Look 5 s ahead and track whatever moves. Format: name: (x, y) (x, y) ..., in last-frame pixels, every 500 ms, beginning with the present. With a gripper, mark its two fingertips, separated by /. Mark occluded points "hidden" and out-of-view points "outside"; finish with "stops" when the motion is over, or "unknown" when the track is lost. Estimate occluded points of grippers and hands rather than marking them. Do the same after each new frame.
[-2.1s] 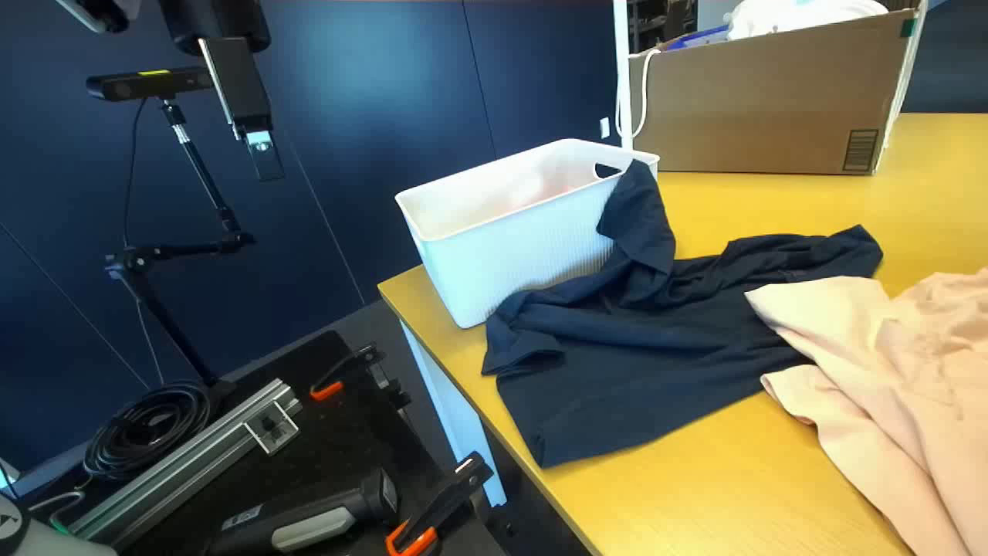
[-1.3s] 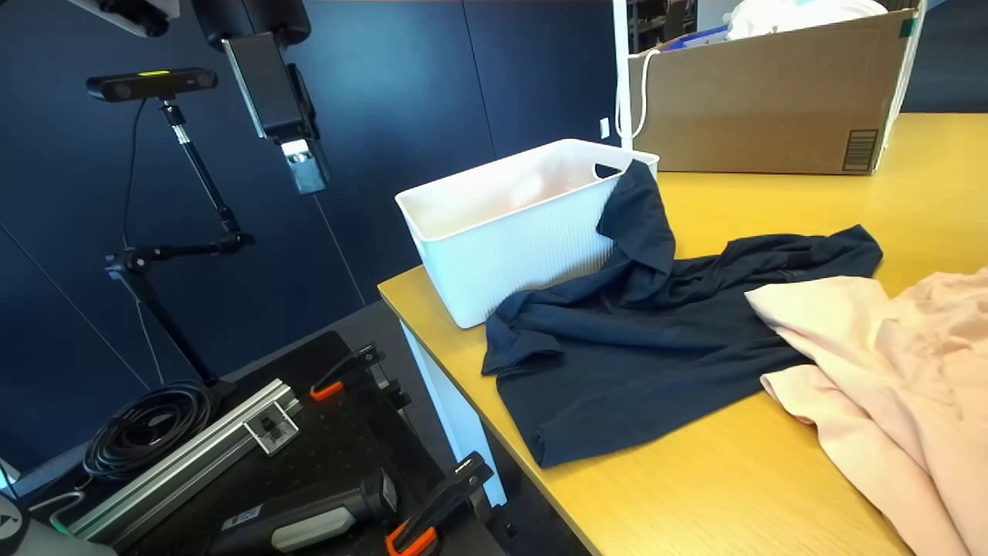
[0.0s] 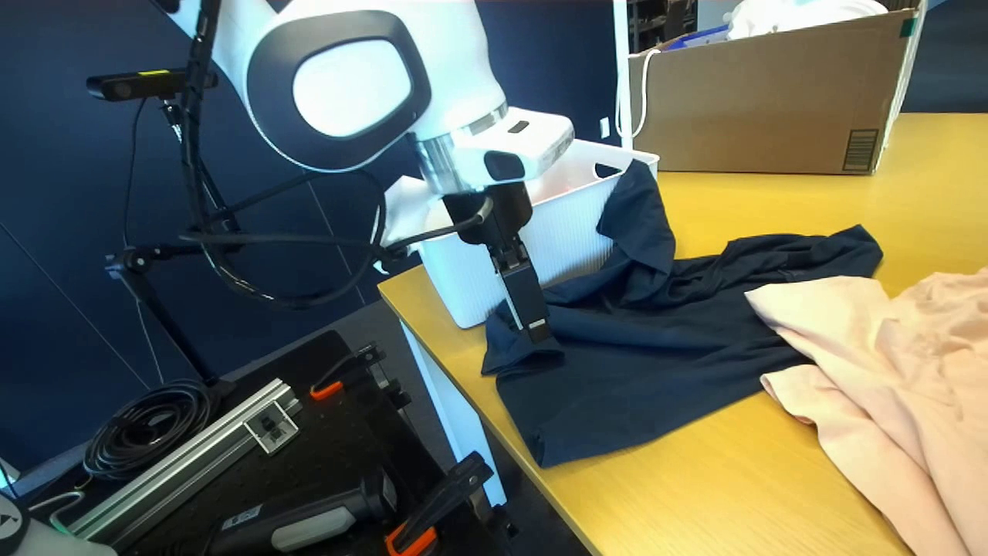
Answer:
dark navy shirt: (656, 323) (656, 323) (656, 323) (656, 324) (656, 329) (645, 327) (613, 312) (580, 297) (541, 283) (597, 299) (635, 321)
gripper: (541, 336)/(521, 292) (554, 359)/(530, 317) (571, 371)/(543, 330) (571, 368)/(553, 344) (566, 356)/(564, 354) (547, 355)/(546, 353) (481, 299)/(480, 296) (434, 197)/(433, 195) (396, 116)/(395, 115) (565, 148)/(563, 147) (750, 301)/(747, 298)

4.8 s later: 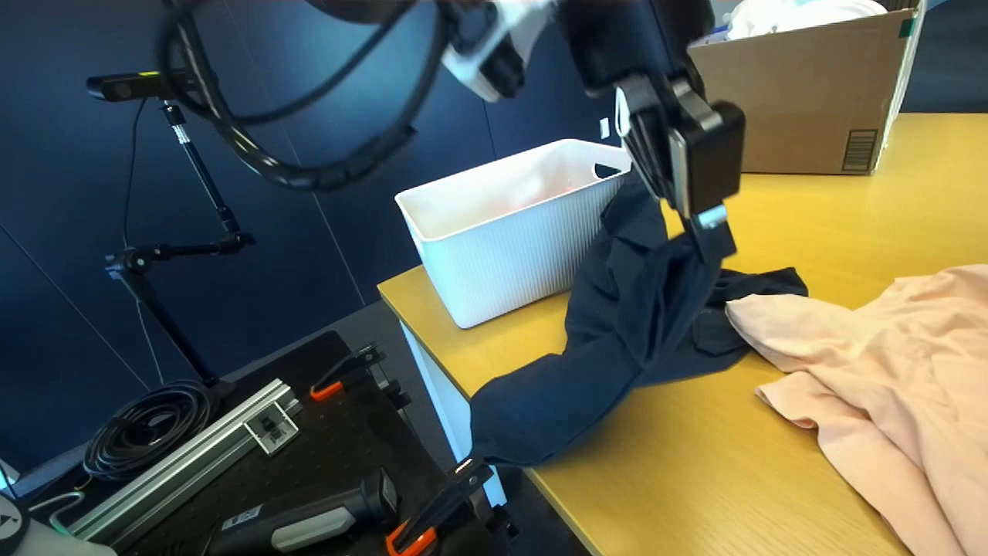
dark navy shirt: (634, 323) (636, 320) (638, 324) (645, 321) (651, 318) (651, 318) (651, 318) (651, 318) (653, 318) (664, 313) (676, 303)
gripper: (719, 253)/(715, 251) (738, 265)/(736, 264) (730, 233)/(729, 230) (717, 176)/(715, 172) (733, 181)/(718, 155) (657, 199)/(630, 160) (654, 262)/(627, 221) (624, 282)/(596, 249) (651, 324)/(621, 290) (673, 334)/(640, 301) (682, 323)/(665, 306)

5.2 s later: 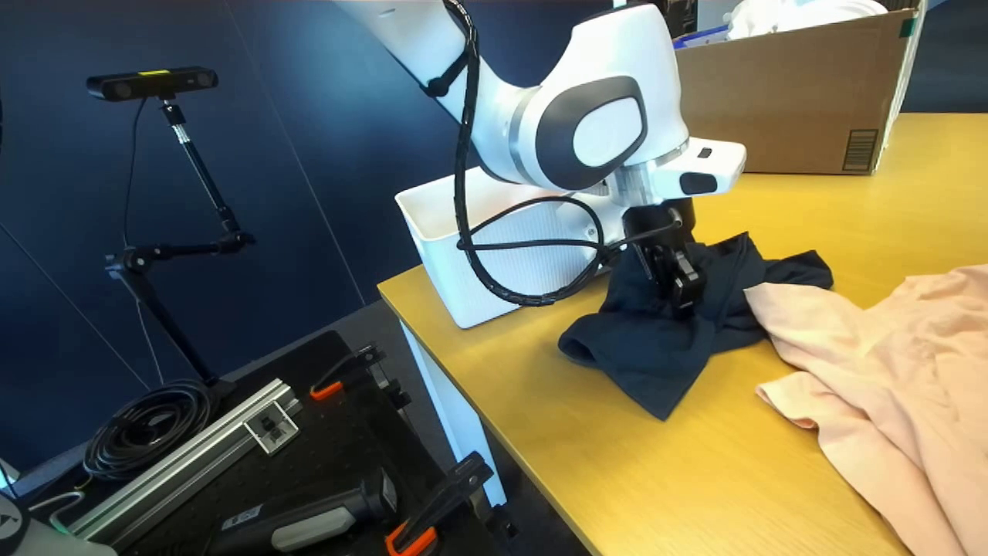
dark navy shirt: (681, 298) (750, 333) (874, 253) (884, 110) (717, 20) (579, 78) (580, 96) (581, 114) (582, 136) (583, 185) (584, 219)
peach shirt: (917, 392) (932, 399) (932, 413) stops
white plastic basket: (525, 229) (534, 230) (547, 232) stops
gripper: (683, 318)/(674, 308) (753, 326)/(748, 321) (976, 177)/(966, 172) outside outside (582, 2)/outside (570, 117)/(567, 114) (571, 131)/(568, 128) (583, 79)/(579, 77) (566, 116)/(563, 114) (584, 111)/(569, 102)

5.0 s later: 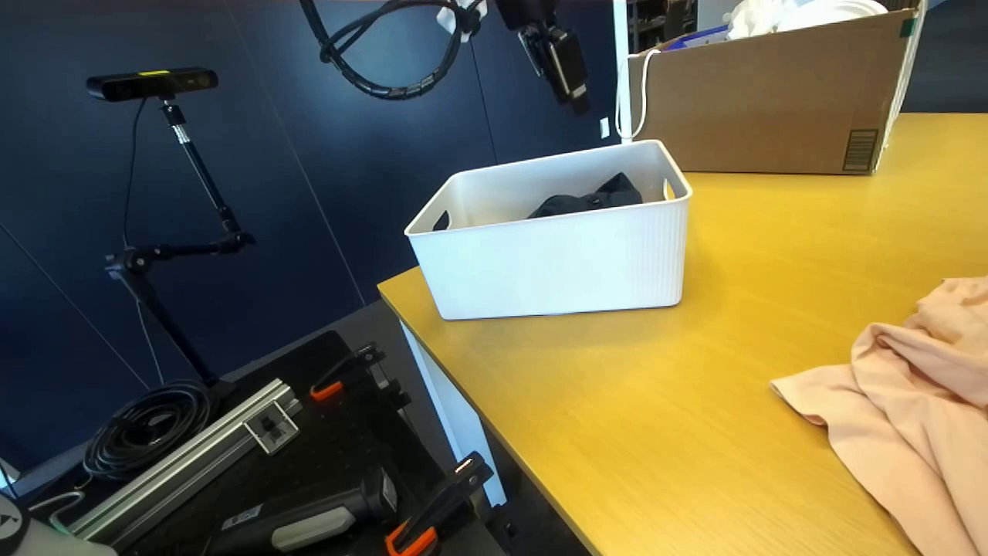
dark navy shirt: (584, 219) (584, 219) (584, 219) (584, 219) (583, 218) (573, 219) (570, 224) (573, 226) (562, 224) (555, 223) (549, 223)
gripper: (584, 111)/(569, 102) (585, 110)/(567, 102) (548, 196)/(538, 179) (536, 242)/(528, 221) (544, 249)/(540, 237) (549, 248)/(548, 247) (581, 245)/(579, 244) (618, 227)/(616, 227) (612, 212)/(609, 212) (606, 211)/(598, 211) (618, 181)/(584, 182)

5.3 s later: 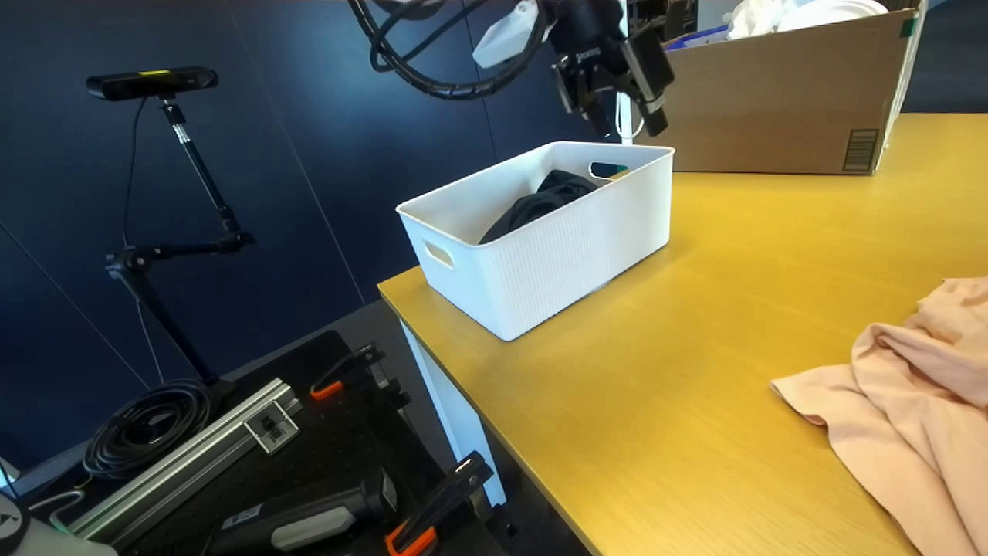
peach shirt: (931, 417) (931, 417) (931, 417) (931, 417) (931, 417) (931, 417) (931, 415) (911, 411) (783, 377) (709, 377) (682, 378)
gripper: (655, 135)/(605, 138) (780, 165)/(715, 146) (857, 323)/(817, 255) (855, 392)/(834, 325) (851, 407)/(832, 344) (841, 411)/(824, 351) (839, 394)/(830, 365) (790, 353)/(790, 352) (666, 296)/(666, 295) (591, 302)/(591, 302) (578, 319)/(574, 308)

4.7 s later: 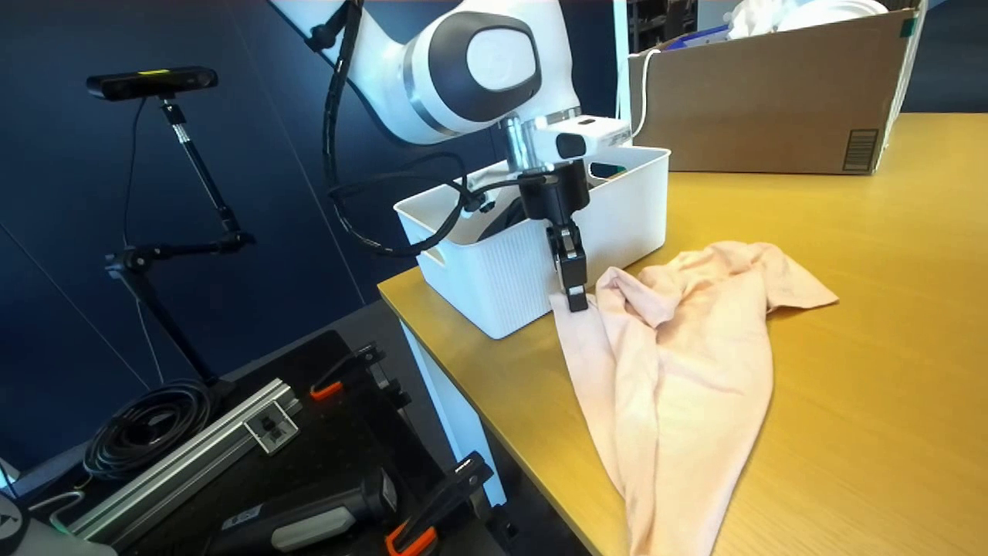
peach shirt: (684, 377) (681, 378) (681, 378) (681, 378) (681, 378) (681, 378) (682, 376) (709, 388) (765, 416) (803, 453) (806, 462)
gripper: (581, 308)/(580, 307) (586, 321)/(580, 304) (619, 316)/(607, 283) (627, 325)/(613, 292) (638, 325)/(625, 296) (641, 311)/(636, 301) (654, 282)/(653, 280) (736, 267)/(735, 265) (905, 293)/(902, 290) outside outside

